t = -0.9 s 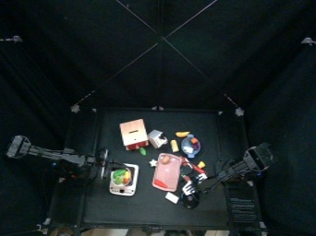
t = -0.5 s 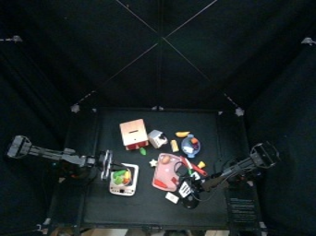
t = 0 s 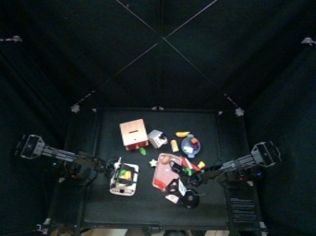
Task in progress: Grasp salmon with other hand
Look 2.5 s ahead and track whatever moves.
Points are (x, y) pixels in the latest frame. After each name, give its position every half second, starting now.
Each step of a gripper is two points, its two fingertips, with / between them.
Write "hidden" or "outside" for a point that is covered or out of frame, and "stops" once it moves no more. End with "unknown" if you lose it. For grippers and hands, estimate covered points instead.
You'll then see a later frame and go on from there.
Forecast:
robot's left gripper: (137, 174)/(132, 186) (150, 184)/(144, 195) (160, 183)/(155, 194) (158, 187)/(156, 192) stops
robot's right gripper: (166, 193)/(167, 188) (166, 194)/(166, 190) (166, 194)/(166, 190) (166, 194)/(166, 189) (165, 190)/(166, 184) (166, 187)/(168, 180)

